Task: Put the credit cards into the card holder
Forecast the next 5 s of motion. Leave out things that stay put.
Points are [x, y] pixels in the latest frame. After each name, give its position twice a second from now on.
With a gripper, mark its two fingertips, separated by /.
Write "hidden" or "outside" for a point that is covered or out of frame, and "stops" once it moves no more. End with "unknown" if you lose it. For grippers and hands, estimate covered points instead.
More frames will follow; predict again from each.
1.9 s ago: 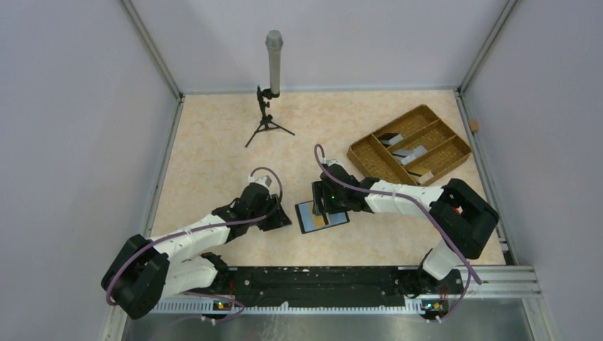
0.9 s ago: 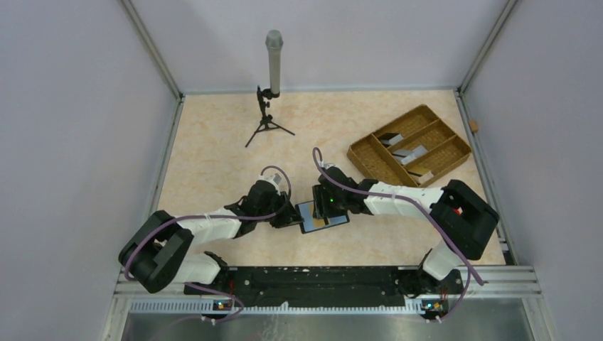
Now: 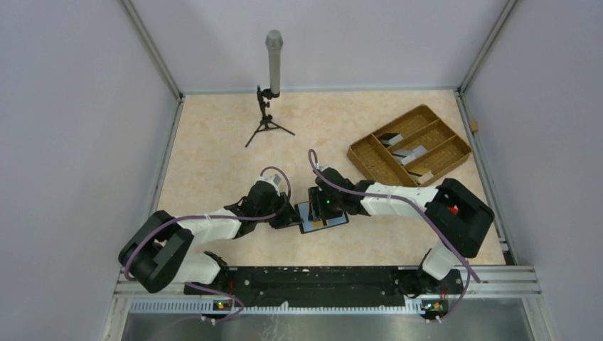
gold credit card with black stripe: [318, 216] [318, 216] [318, 216] [318, 216] [317, 216] [310, 216] [306, 217] stops
robot's left gripper: [299, 221]/[302, 220] [299, 222]/[302, 220] [299, 222]/[302, 220] [298, 222]/[302, 221] [298, 222]/[301, 221] [298, 222]/[301, 221] [297, 221]/[301, 220] [285, 219]/[298, 215] [253, 181]/[277, 177] [238, 178]/[264, 178] [238, 178]/[265, 178]
robot's right gripper: [309, 219]/[320, 217] [314, 216]/[326, 213] [314, 216]/[326, 214] [314, 216]/[327, 214] [313, 216]/[326, 214] [307, 219]/[318, 216] [304, 219]/[314, 216] [307, 208]/[327, 203] [383, 157]/[410, 165] [420, 170]/[443, 186] [420, 175]/[438, 189]

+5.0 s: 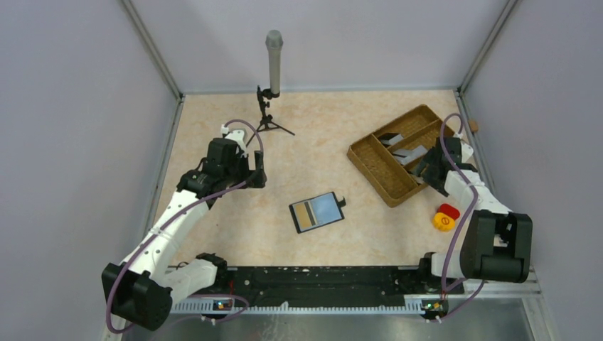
gold credit card with black stripe: [421, 176] [421, 176] [421, 176] [421, 176] [421, 176] [422, 176] [422, 176] [423, 176] [425, 175] [386, 180] [338, 198]
robot's left gripper: [238, 178]/[265, 178] [238, 178]/[265, 178] [238, 178]/[265, 178] [240, 179]/[266, 179] [241, 179]/[267, 180] [241, 179]/[268, 180] [242, 180]/[268, 180] [242, 180]/[268, 181] [242, 180]/[268, 181] [256, 180]/[279, 184] [296, 197]/[307, 211]
robot's right gripper: [420, 175]/[438, 188] [425, 176]/[440, 186] [420, 174]/[437, 187] [419, 175]/[436, 187] [422, 177]/[435, 186] [425, 177]/[432, 182] [427, 177]/[431, 180] [429, 176]/[431, 177] [432, 169]/[432, 169] [406, 157]/[406, 157] [340, 195]/[340, 195]

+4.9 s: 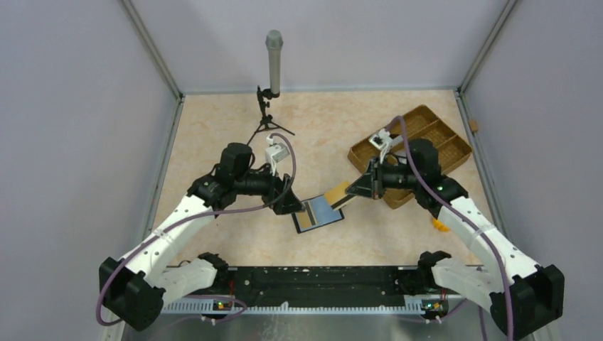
gold credit card with black stripe: [340, 195] [327, 215] [320, 224] [317, 224] [312, 223] [311, 220] stops
robot's left gripper: [293, 195]/[305, 208] [312, 215]/[314, 221] [317, 220]/[318, 223] [320, 226]/[320, 226] [309, 224]/[309, 224] [312, 219]/[312, 219] stops
robot's right gripper: [346, 189]/[346, 189] [327, 215]/[327, 215] [326, 217]/[326, 217] [324, 214]/[326, 209] [337, 193]/[350, 189] [342, 200]/[353, 197] [344, 200]/[353, 197] [347, 197]/[347, 197] stops

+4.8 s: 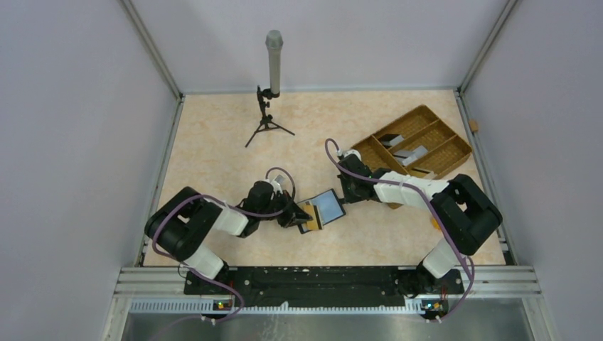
robot's left gripper: [312, 218]/[312, 218] [312, 217]/[312, 217] [312, 215]/[312, 215] [313, 212]/[313, 212] [313, 211]/[313, 211] [312, 210]/[312, 210] [316, 212]/[316, 212] [314, 210]/[314, 210] [317, 211]/[317, 211] [317, 208]/[320, 206] [313, 206]/[323, 201]

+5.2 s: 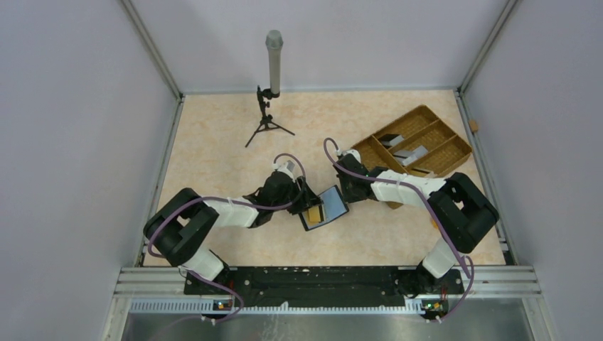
black card holder with blue sleeves: [322, 208] [322, 209] [321, 211] [318, 214] stops
gold credit card with black stripe: [314, 213] [312, 213] [310, 215] [307, 219] hidden hidden hidden [302, 222] [303, 222] hidden hidden
gold credit card with black stripe: [315, 212] [314, 214] [313, 217] [310, 220] stops
robot's left gripper: [312, 206]/[321, 201] [309, 211]/[317, 206] [310, 215]/[310, 215] [308, 217]/[308, 217] [304, 220]/[304, 220] [305, 216]/[305, 216] [305, 219]/[305, 219] [303, 221]/[303, 221] [305, 220]/[305, 220] [306, 217]/[306, 217] [307, 215]/[307, 215]
robot's right gripper: [349, 198]/[349, 198] [349, 198]/[349, 198] [349, 198]/[349, 198] [346, 203]/[346, 203] [345, 206]/[345, 206] [347, 209]/[347, 209] stops

